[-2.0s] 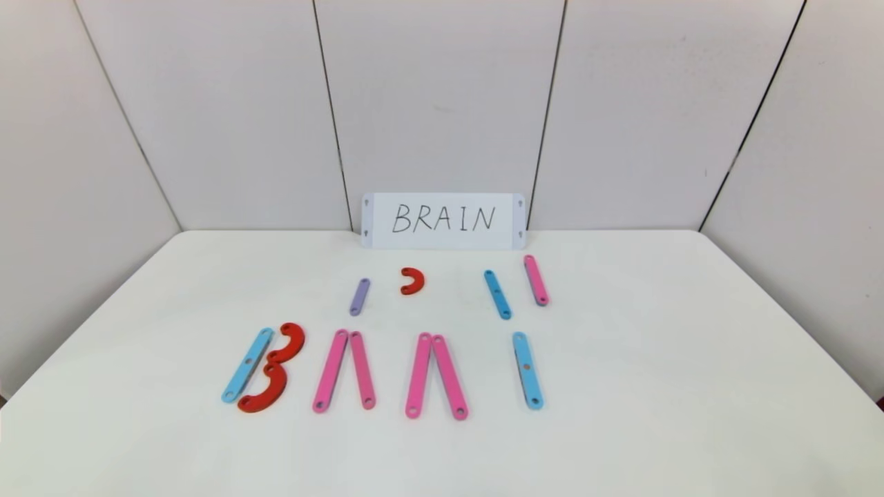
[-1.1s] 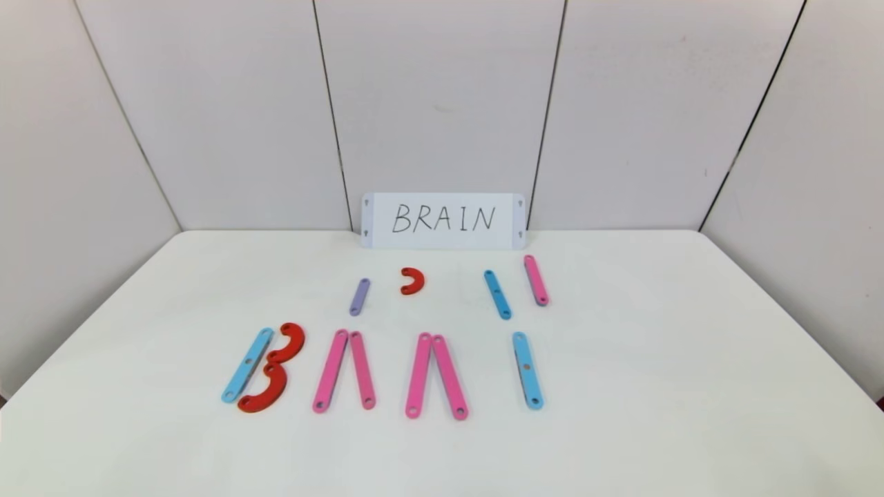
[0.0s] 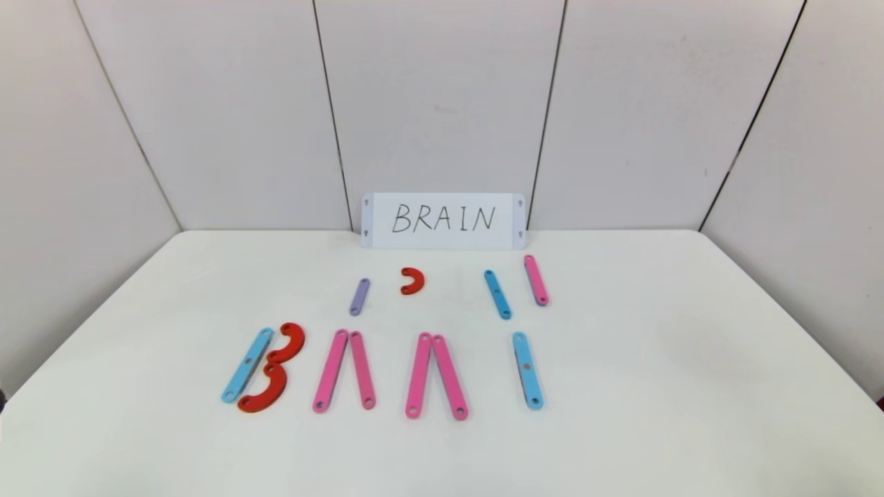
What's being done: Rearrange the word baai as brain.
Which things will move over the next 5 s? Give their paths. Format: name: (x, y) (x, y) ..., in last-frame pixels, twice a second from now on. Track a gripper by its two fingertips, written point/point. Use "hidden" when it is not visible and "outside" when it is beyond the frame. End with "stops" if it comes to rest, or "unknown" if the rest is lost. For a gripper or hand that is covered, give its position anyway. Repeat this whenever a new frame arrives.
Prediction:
robot's left gripper: outside (22, 265)/(117, 279) (157, 259)/(230, 275) (222, 301)/(283, 328) (269, 325)/(324, 356) (284, 339)/(336, 368) (291, 344)/(343, 369) (296, 351)/(347, 376) (301, 354)/(352, 381) (311, 361)/(341, 377) (323, 366)/(330, 371)
robot's right gripper: outside outside (730, 226)/(796, 219) (645, 245)/(702, 237) (624, 260)/(678, 252) (622, 266)/(676, 257) (620, 268)/(674, 260) stops

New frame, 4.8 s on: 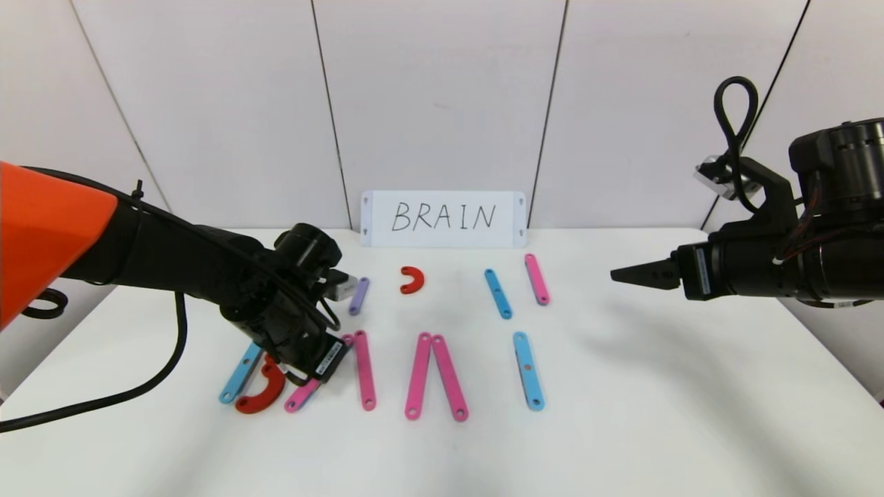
long pink stick: (319, 373) (323, 369) (316, 325) (308, 280) (302, 277) (299, 279) (301, 283) (301, 282) (301, 282) (301, 282) hidden
robot's left gripper: (321, 366)/(331, 371) (325, 363)/(332, 367) (323, 332)/(331, 335) (309, 276)/(317, 278) (296, 258)/(304, 258) (298, 268)/(306, 269) (298, 275)/(309, 275) (282, 274)/(325, 276) (284, 276)/(338, 279) (311, 305)/(374, 302) (315, 345)/(384, 342)

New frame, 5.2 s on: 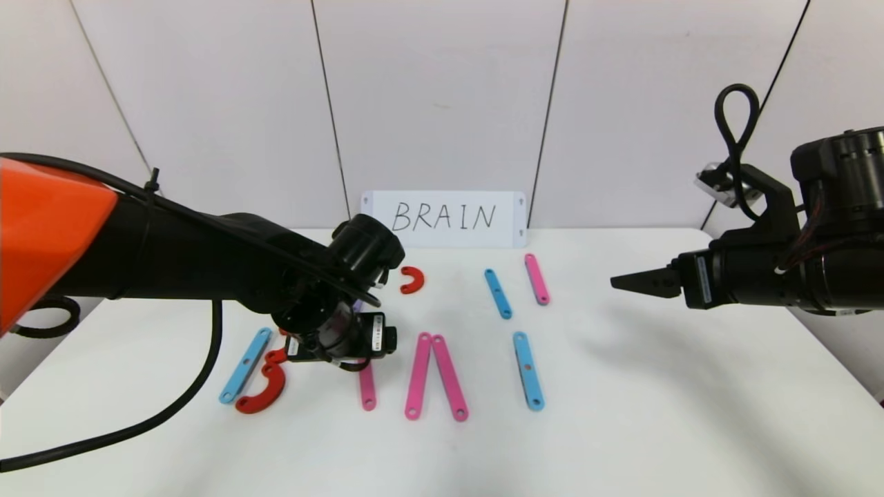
darker pink stick: (365, 370) (365, 370) (365, 370) (360, 371) (359, 373) (366, 340) (401, 296) (431, 280) (450, 288) (460, 293) (464, 294)
robot's left gripper: (316, 351)/(385, 349) (321, 359)/(388, 356) (325, 364)/(388, 361) (350, 365)/(369, 364) (355, 366)/(364, 365) (362, 331)/(371, 331) (405, 278)/(414, 280) (438, 267)/(445, 268) (452, 278)/(458, 280) (462, 282)/(469, 283) (460, 285)/(471, 286)
robot's right gripper: (619, 281)/(673, 271) (619, 280)/(672, 270) (619, 280)/(672, 270) (619, 280)/(673, 270) (619, 279)/(673, 269) (620, 279)/(674, 269) (630, 274)/(684, 266) (645, 264)/(697, 260) stops

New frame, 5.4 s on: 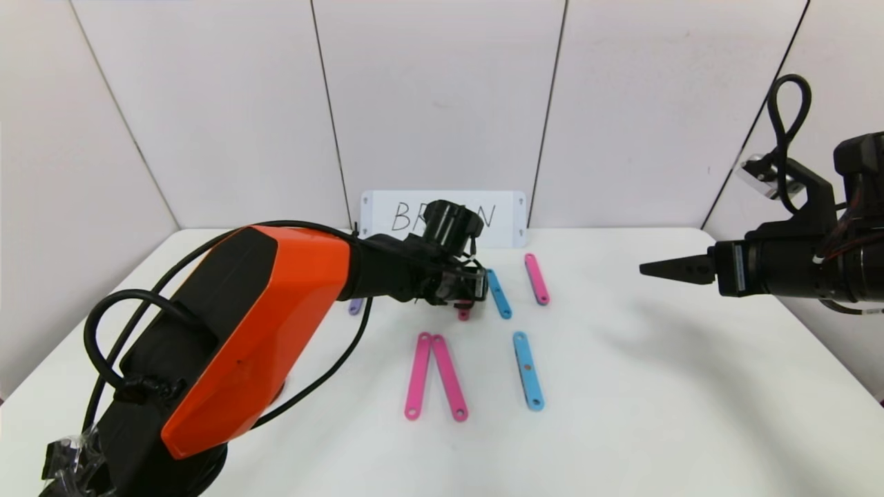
long pink stick: hidden hidden (301, 282) (301, 282) (301, 282) (301, 282) (301, 282) (301, 282) (301, 282) (293, 284) (297, 304)
robot's left gripper: (447, 284)/(485, 286) (440, 270)/(492, 272) (393, 257)/(447, 258) (352, 262)/(409, 261) (297, 249)/(357, 255) (251, 243)/(309, 246) (257, 265)/(310, 267) (269, 278)/(319, 278) (278, 283)/(315, 283) (294, 284)/(301, 284) (289, 266)/(297, 266)
robot's right gripper: (647, 268)/(699, 264) (648, 268)/(699, 265) (647, 269)/(698, 265) (645, 271)/(696, 266) (640, 277)/(691, 271) (635, 281)/(685, 276) (633, 284)/(683, 278) stops

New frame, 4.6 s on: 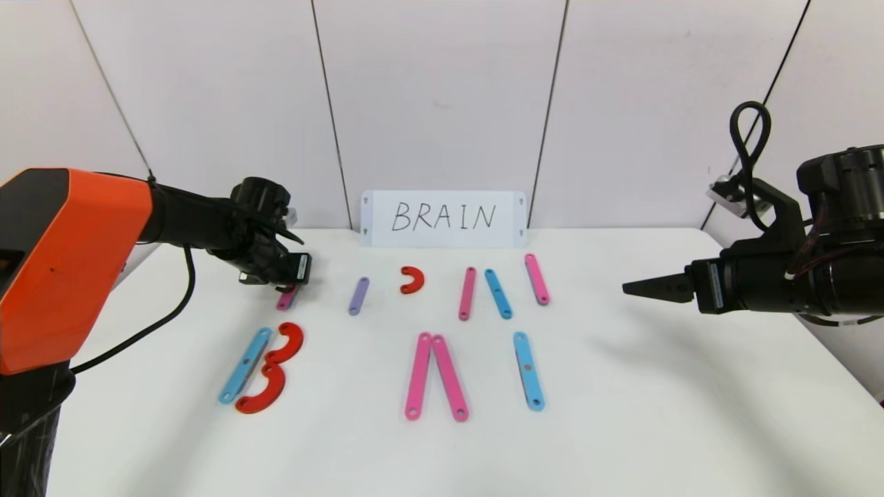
long pink stick: (291, 284) (298, 309) (305, 334) (313, 358) (321, 369) (327, 372) (318, 371) (308, 370) (309, 370) (310, 370) (317, 370)
robot's left gripper: (293, 284)/(300, 284) (291, 266)/(299, 266) (297, 315)/(307, 315) (312, 356)/(322, 356) (323, 364)/(332, 364) (325, 364)/(336, 364) (311, 363)/(351, 364) (301, 362)/(365, 363) (304, 362)/(368, 362) (302, 364)/(367, 365) (307, 369)/(373, 370)

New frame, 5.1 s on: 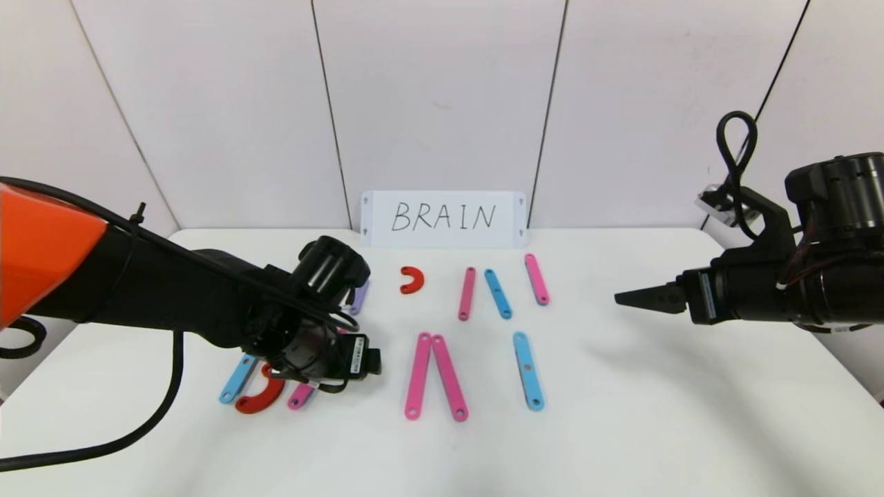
robot's left gripper: (309, 369)/(374, 370) (294, 380)/(362, 385) (295, 388)/(364, 393) (301, 391)/(369, 395) (306, 397)/(374, 401) (309, 396)/(378, 399) (311, 395)/(379, 397) (308, 388)/(376, 390) (322, 319)/(388, 324) (364, 271)/(423, 276) (379, 274)/(433, 278)

